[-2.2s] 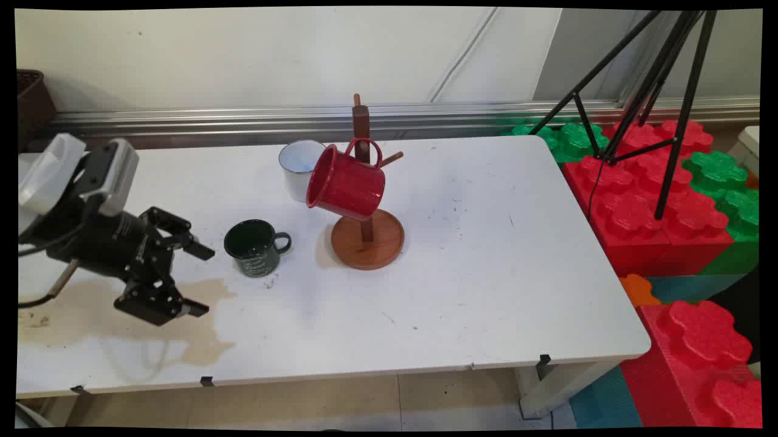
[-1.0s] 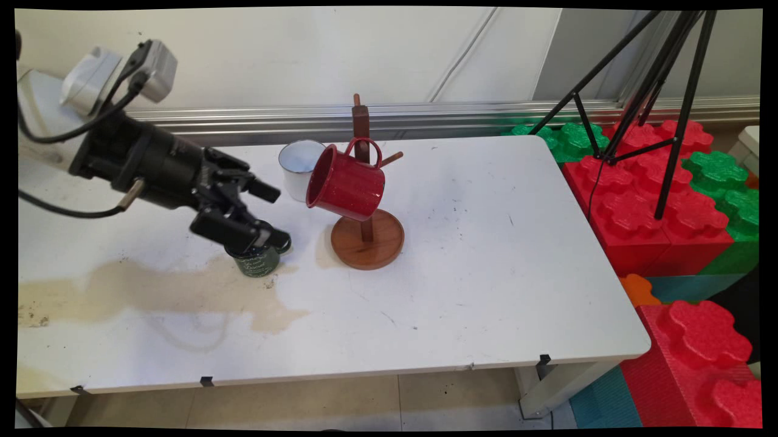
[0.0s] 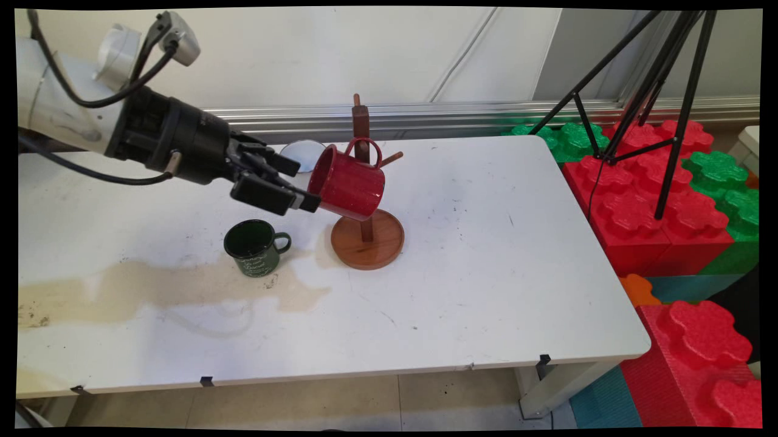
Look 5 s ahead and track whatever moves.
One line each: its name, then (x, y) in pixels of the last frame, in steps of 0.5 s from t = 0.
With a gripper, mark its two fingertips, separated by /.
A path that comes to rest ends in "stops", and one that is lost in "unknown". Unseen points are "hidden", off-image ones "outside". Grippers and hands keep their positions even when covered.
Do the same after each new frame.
red mug: (346, 181) (348, 181) (349, 180) (349, 180) (349, 179) (344, 182) (342, 180) (350, 176) (355, 186) (338, 206) (310, 211)
gripper: (317, 205)/(298, 169) (341, 206)/(319, 170) (356, 214)/(333, 177) (359, 218)/(337, 182) (362, 218)/(342, 189) (352, 211)/(342, 196) (347, 203)/(342, 195) (354, 200)/(349, 192) (355, 214)/(351, 205) (331, 237)/(329, 227) (300, 242)/(299, 233)

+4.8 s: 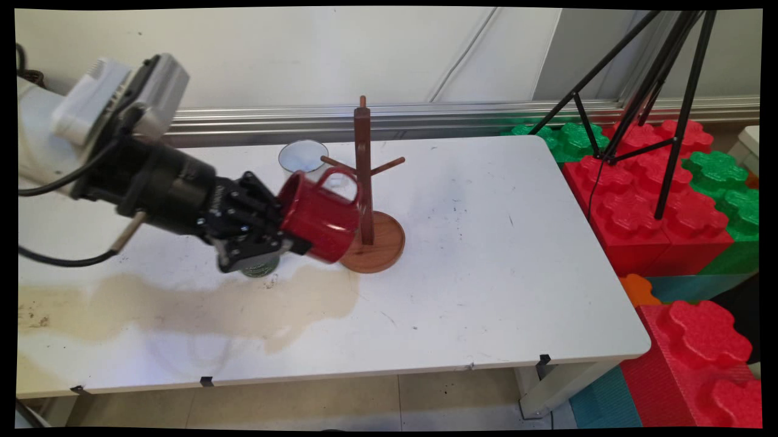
red mug: (320, 216) (294, 204) (271, 192) (264, 184) (256, 176) (250, 171) (246, 182) (247, 192) stops
gripper: (309, 248)/(308, 238) (287, 234)/(285, 225) (267, 221)/(265, 212) (260, 211)/(259, 203) (253, 201)/(252, 193) (249, 194)/(248, 186) (243, 204)/(242, 196) (243, 211)/(242, 204) (248, 210)/(247, 202) (249, 208)/(248, 200) (252, 216)/(247, 191)

